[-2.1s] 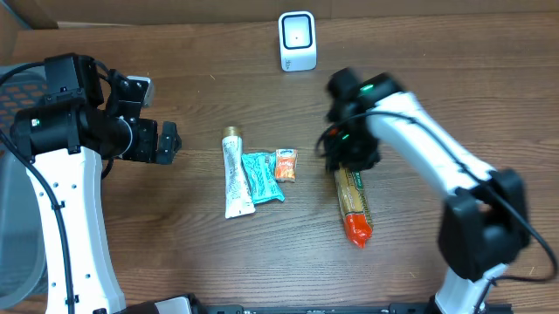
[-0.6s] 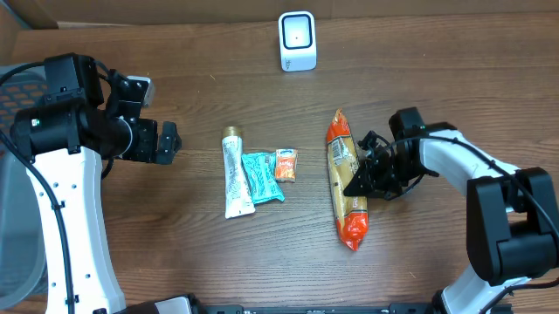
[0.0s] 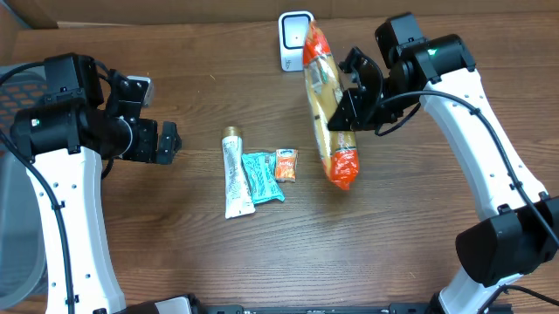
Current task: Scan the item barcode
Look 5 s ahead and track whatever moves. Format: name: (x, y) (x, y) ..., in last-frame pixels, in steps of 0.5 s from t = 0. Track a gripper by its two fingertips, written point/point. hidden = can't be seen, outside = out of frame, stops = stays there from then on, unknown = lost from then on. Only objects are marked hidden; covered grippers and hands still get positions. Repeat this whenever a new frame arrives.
spaghetti pack with orange ends: (328, 106) (326, 103) (329, 88) (332, 55) (328, 39) (327, 36) (326, 37) (320, 51) (413, 61) (450, 107) (439, 137)
right gripper: (329, 127)/(336, 126) (326, 124)/(334, 123) (329, 115)/(337, 112) (326, 67)/(336, 62) (319, 38)/(332, 33) (321, 41)/(334, 34) (321, 41)/(333, 35) (307, 44)/(321, 37) (403, 76)/(414, 72) (444, 126)/(453, 126) (419, 136)/(437, 144)

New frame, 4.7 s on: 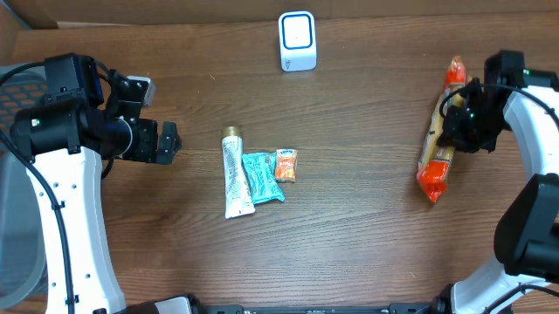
spaghetti pack with orange ends: (444, 130) (437, 140) stops
small orange tissue pack: (286, 165) (286, 165) (286, 165) (286, 165) (286, 165) (284, 169) (309, 131) (320, 97) (327, 67) (333, 37) (326, 49)
right gripper: (438, 143)/(447, 144) (410, 133)/(431, 145) (351, 141)/(373, 151) (292, 157)/(307, 160) (288, 162)/(299, 164) (288, 168)/(293, 169) (315, 132)/(319, 134) (328, 98)/(332, 101) (336, 69)/(339, 72) (343, 39)/(346, 43) (334, 51)/(337, 55)

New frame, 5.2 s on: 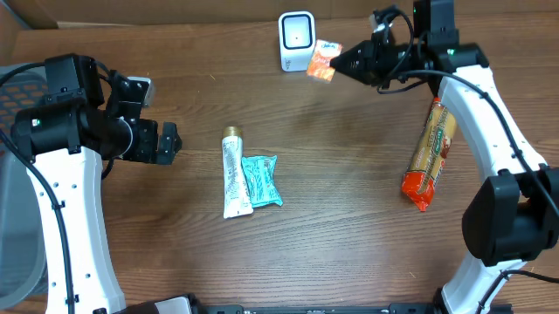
small orange tissue pack: (324, 60) hidden hidden hidden hidden (383, 72) (395, 131) (400, 147) stops
right gripper: (330, 62)/(334, 65) (299, 35)/(302, 35) (290, 35)/(293, 35) (292, 34)/(295, 34) (292, 33)/(295, 33) (357, 62)/(360, 64) (397, 122)/(402, 124) (394, 120)/(409, 121) (398, 94)/(409, 94) (399, 86)/(407, 87) (397, 83)/(405, 84)

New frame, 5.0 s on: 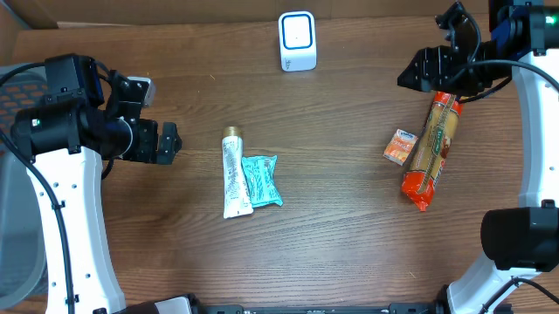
right gripper: (397, 83)/(405, 84) (364, 83)/(371, 84) (362, 82)/(369, 83) (367, 83)/(373, 84) (368, 83)/(374, 84) (368, 84)/(374, 85) (368, 84)/(374, 85) (367, 85)/(373, 86) (337, 96)/(343, 97) (319, 103)/(325, 104) (319, 103)/(325, 104)

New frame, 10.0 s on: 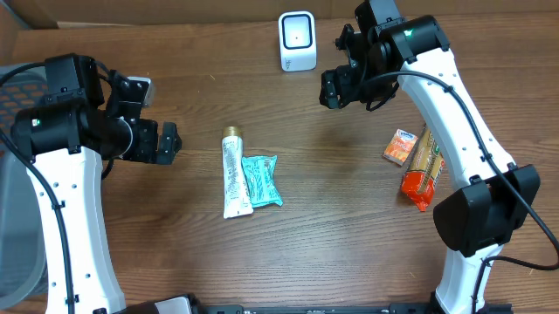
teal packet: (261, 181) (261, 181) (261, 181) (261, 181) (261, 181) (261, 181) (261, 181) (261, 181) (265, 177) (294, 154) (306, 138)
right gripper: (320, 100)/(326, 102) (320, 102)/(326, 103) (321, 102)/(326, 103) (321, 102)/(326, 103) (309, 78)/(315, 82) (285, 133)/(290, 134) (280, 155)/(294, 156) (276, 177)/(297, 178) (270, 192)/(291, 191) (300, 165)/(309, 166) (300, 141)/(306, 143)

